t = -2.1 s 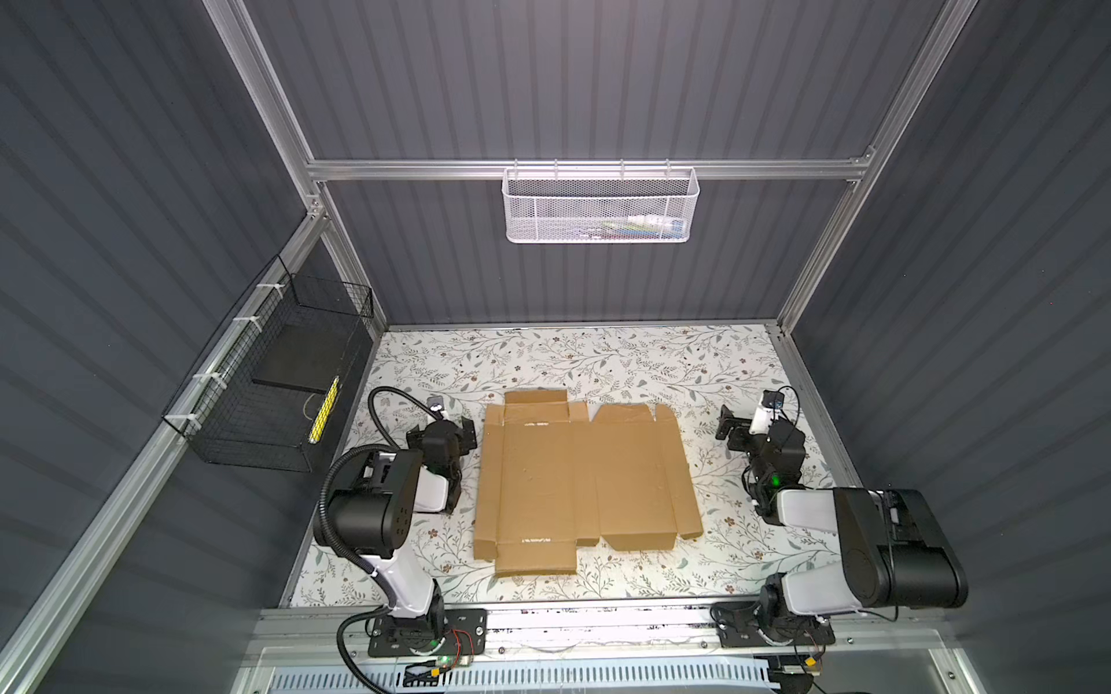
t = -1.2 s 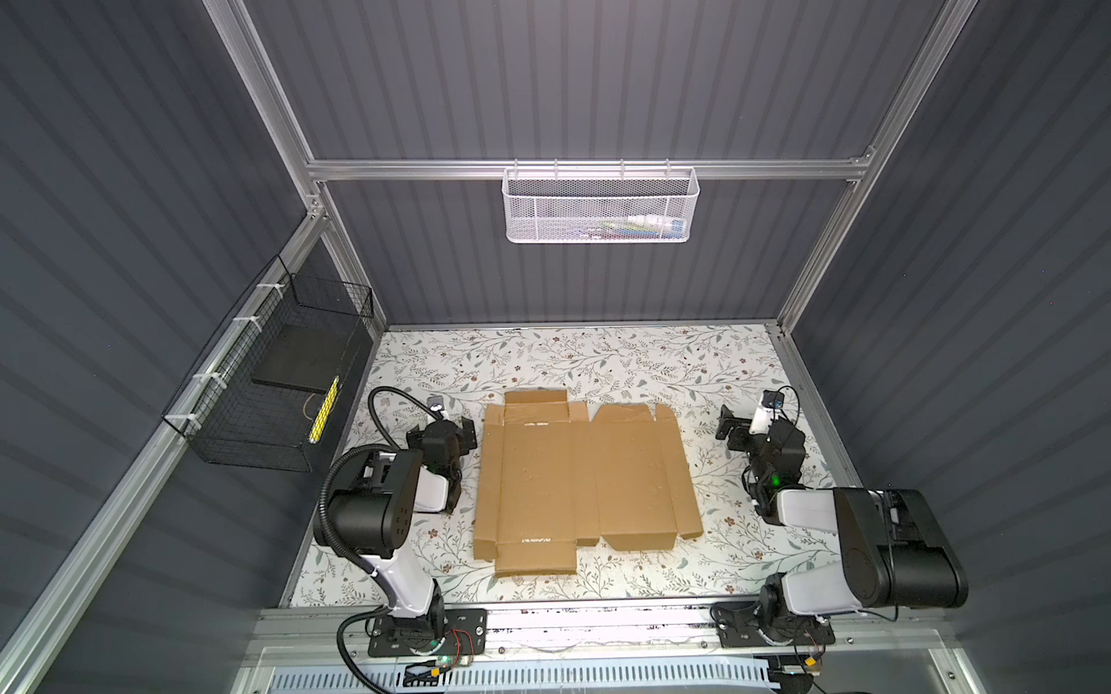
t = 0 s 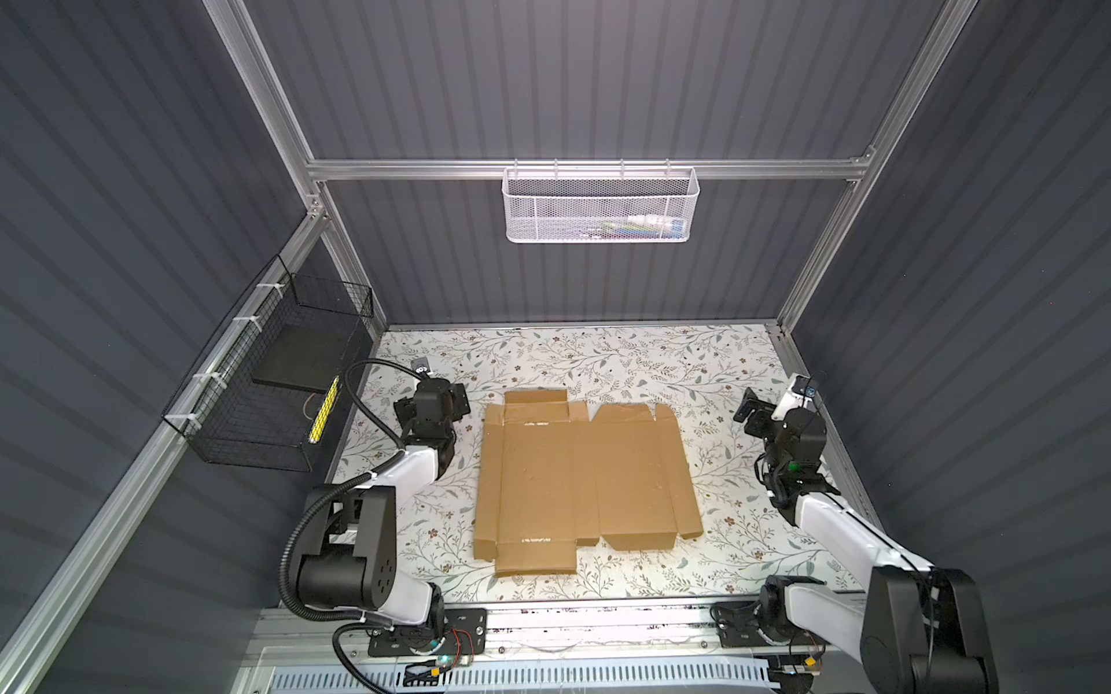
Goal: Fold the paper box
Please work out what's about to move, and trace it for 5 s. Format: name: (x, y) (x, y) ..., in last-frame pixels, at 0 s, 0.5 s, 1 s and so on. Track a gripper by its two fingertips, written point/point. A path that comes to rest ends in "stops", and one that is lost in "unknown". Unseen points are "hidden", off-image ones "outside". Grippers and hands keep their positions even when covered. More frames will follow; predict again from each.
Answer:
flat brown cardboard box: (578, 479) (578, 479) (578, 479) (578, 479) (578, 479) (578, 479) (591, 476) (604, 472) (604, 472) (604, 471) (595, 465)
robot's left gripper: (408, 400)/(450, 388) (432, 404)/(471, 389) (452, 423)/(491, 410) (489, 433)/(500, 430) (498, 450)/(499, 450) (500, 451)/(500, 450) (508, 450)/(508, 450) (523, 464)/(523, 464) (533, 421)/(533, 421) (520, 421)/(521, 421) (506, 422)/(506, 422)
robot's right gripper: (749, 389)/(793, 400) (740, 410)/(778, 431) (687, 423)/(726, 434) (654, 453)/(658, 453) (642, 464)/(642, 464) (640, 448)/(640, 448) (637, 412)/(637, 412) (631, 389)/(631, 389) (650, 436)/(651, 436) (659, 456)/(661, 456) (640, 437)/(641, 437)

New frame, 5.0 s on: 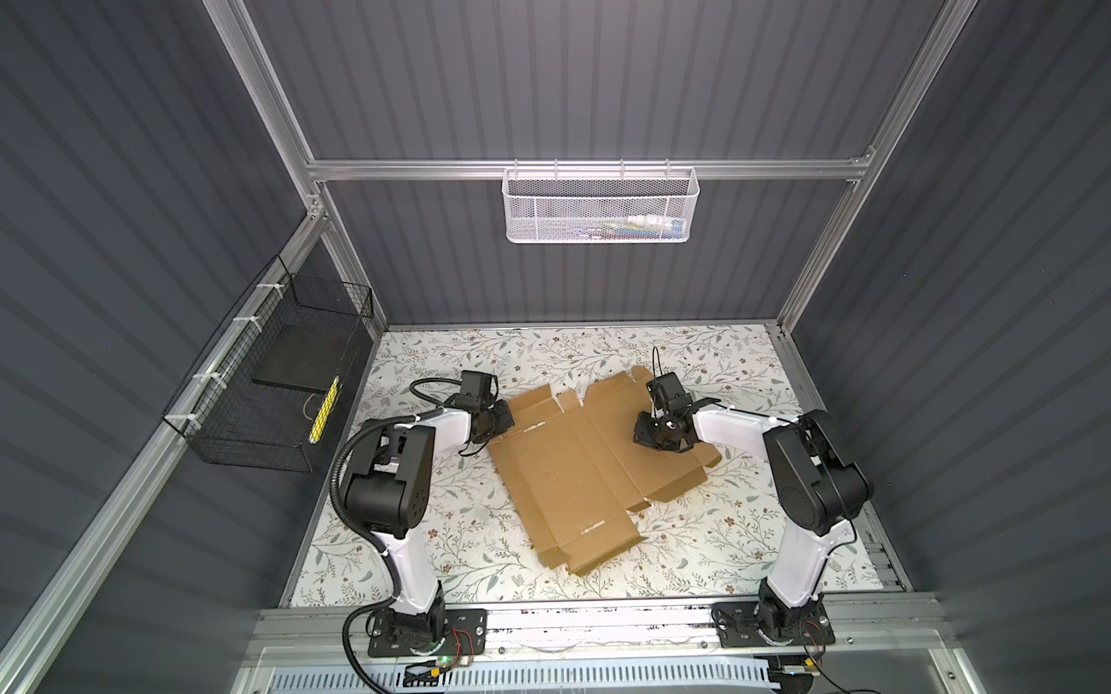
flat brown cardboard box: (595, 465) (588, 456) (588, 456) (584, 456) (578, 452) (580, 449) (581, 449) (581, 449) (581, 445) stops
robot's left gripper: (506, 422)/(506, 422) (505, 423)/(505, 423) (514, 443)/(514, 443) (524, 488)/(524, 488) (534, 502)/(535, 502) (570, 507)/(571, 507) (575, 451)/(575, 451) (557, 424)/(558, 424) (540, 427)/(540, 427) (535, 425)/(536, 425) (521, 437)/(522, 437)
robot's right gripper: (640, 437)/(641, 437) (623, 414)/(626, 414) (645, 427)/(649, 427) (649, 453)/(653, 454) (633, 430)/(638, 431) (631, 412)/(636, 412) (642, 434)/(647, 435) (648, 463)/(654, 464) (649, 456)/(654, 457) (651, 447)/(656, 448) (648, 432)/(652, 433)

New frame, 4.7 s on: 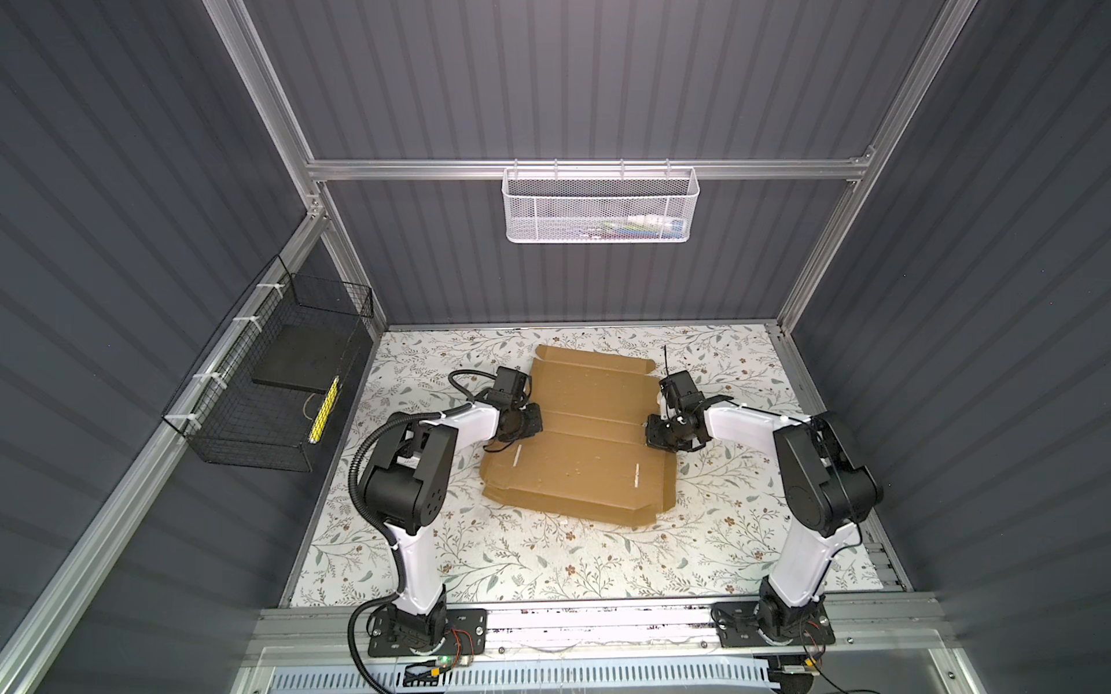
robot's left gripper: (534, 427)/(534, 426) (508, 443)/(509, 443) (495, 440)/(495, 440) (484, 466)/(484, 465) (480, 469)/(480, 469) (489, 427)/(490, 427) (512, 395)/(513, 395) (524, 387)/(524, 387) (520, 396)/(520, 396) (504, 412)/(504, 411) (503, 432)/(504, 432)
robot's right gripper: (649, 440)/(654, 441) (648, 431)/(652, 432) (661, 439)/(668, 440) (669, 475)/(676, 476) (664, 459)/(670, 460) (660, 443)/(666, 443) (636, 459)/(642, 460) (594, 474)/(600, 474) (596, 477)/(602, 477) (614, 460)/(619, 460) (627, 428)/(633, 429)

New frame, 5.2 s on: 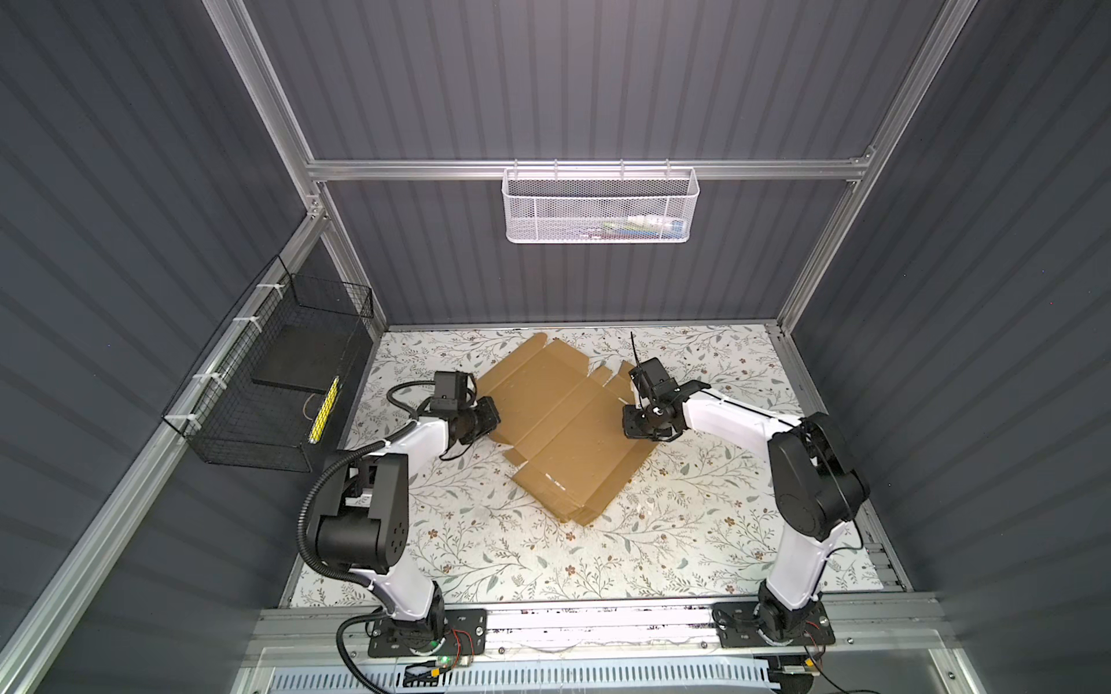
flat brown cardboard box: (569, 423) (569, 423) (569, 427) (564, 416) (561, 415) (561, 415) (561, 415) (557, 411) stops
robot's left gripper: (497, 419)/(497, 419) (496, 414)/(496, 414) (496, 427)/(496, 427) (503, 447)/(503, 447) (510, 450)/(510, 450) (487, 420)/(487, 420) (493, 430)/(493, 430) (487, 452)/(488, 452) (497, 473)/(497, 472) (500, 445)/(500, 445) (494, 438)/(495, 438)
robot's right gripper: (627, 428)/(633, 428) (598, 464)/(604, 463) (597, 469)/(602, 469) (614, 436)/(618, 436) (621, 420)/(626, 420) (607, 452)/(613, 452) (605, 455)/(610, 456) (609, 443)/(613, 443) (611, 429)/(615, 430) (621, 427)/(626, 428) (615, 457)/(620, 457)

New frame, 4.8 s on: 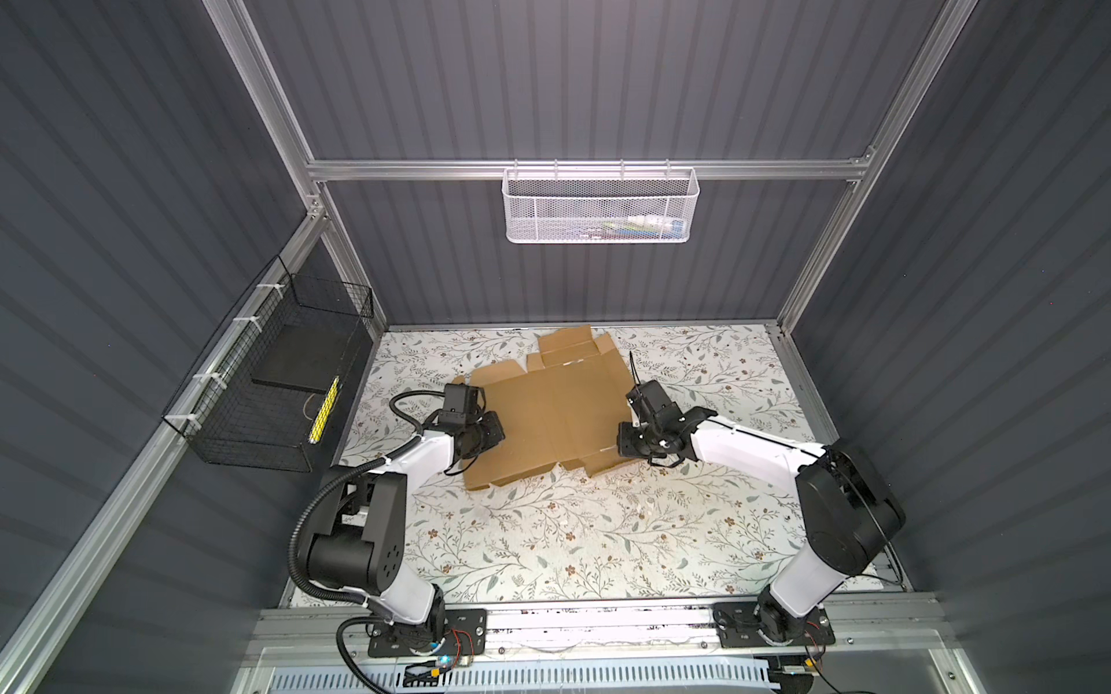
robot's left gripper: (496, 433)/(496, 433) (495, 437)/(495, 437) (494, 445)/(494, 445) (519, 475)/(519, 475) (503, 433)/(503, 433) (485, 434)/(486, 434) (486, 435)/(487, 435) (487, 444)/(488, 444) (495, 466)/(495, 466) (495, 450)/(496, 450) (483, 441)/(483, 441)
robot's right gripper: (619, 441)/(624, 442) (619, 473)/(624, 474) (616, 463)/(620, 464) (628, 432)/(633, 433) (631, 423)/(637, 423) (584, 419)/(590, 419) (577, 439)/(582, 439) (587, 452)/(591, 452) (604, 440)/(608, 441) (614, 432)/(619, 432) (611, 429)/(616, 429)

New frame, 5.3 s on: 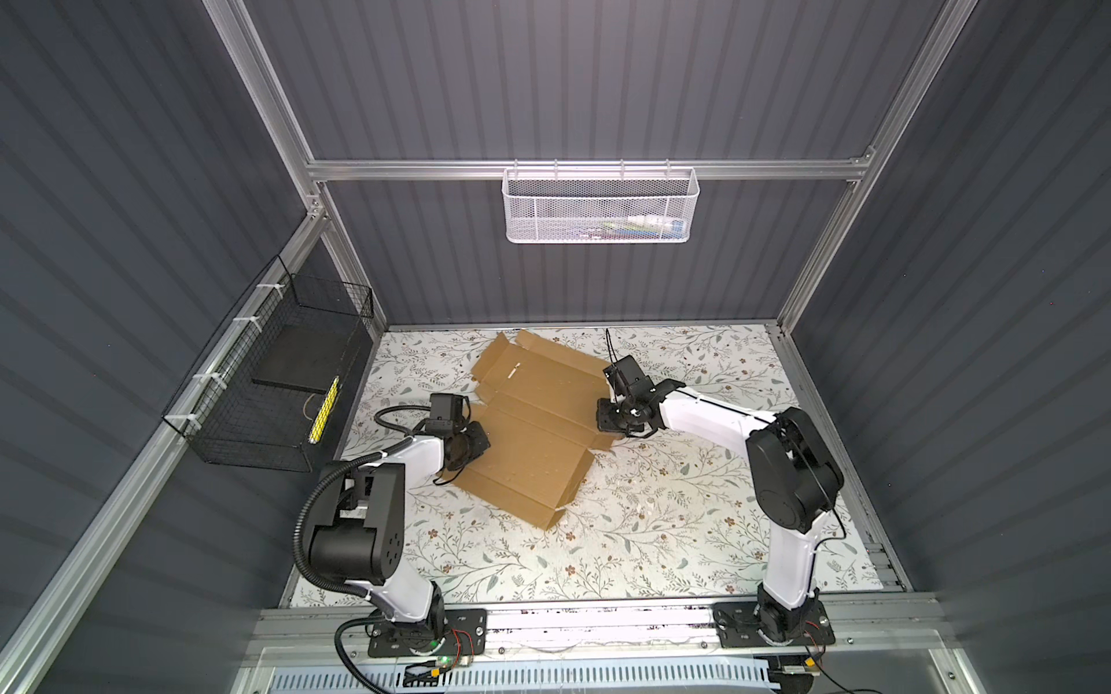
robot's left gripper: (481, 446)/(481, 446) (483, 452)/(484, 452) (508, 472)/(508, 472) (503, 471)/(503, 471) (496, 462)/(496, 462) (497, 472)/(497, 472) (507, 479)/(507, 479) (515, 485)/(515, 485) (491, 425)/(492, 424) (477, 387)/(491, 381) (482, 367)/(494, 364)

